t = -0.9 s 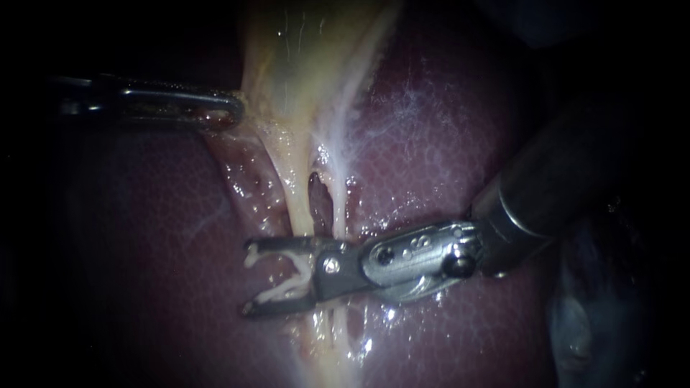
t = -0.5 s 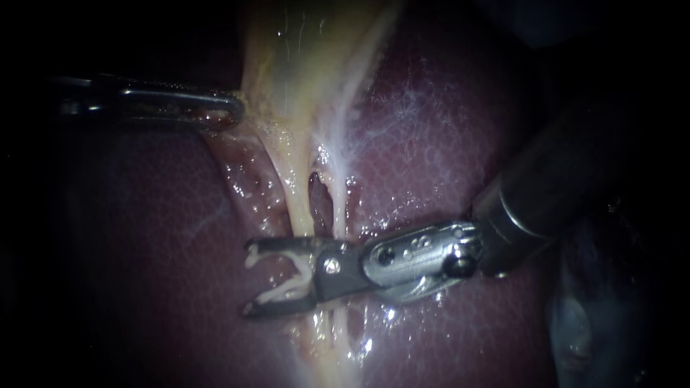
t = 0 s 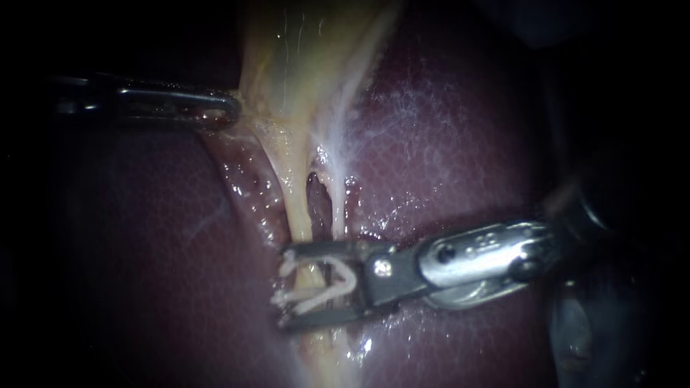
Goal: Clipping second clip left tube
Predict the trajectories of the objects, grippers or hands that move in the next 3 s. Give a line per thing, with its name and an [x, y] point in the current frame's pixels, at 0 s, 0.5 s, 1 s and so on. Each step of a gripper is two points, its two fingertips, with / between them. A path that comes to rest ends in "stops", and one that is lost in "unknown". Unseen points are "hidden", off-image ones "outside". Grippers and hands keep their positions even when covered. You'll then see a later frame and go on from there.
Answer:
white surgical clip: [318, 283] [321, 277] [324, 270] [317, 271] [299, 283] [296, 287] [298, 295]
right gripper: [282, 252]/[279, 325] [284, 250]/[288, 313] [286, 248]/[298, 301] [281, 251]/[290, 302] [263, 263]/[264, 321] [253, 264]/[255, 315] [245, 272]/[244, 291]

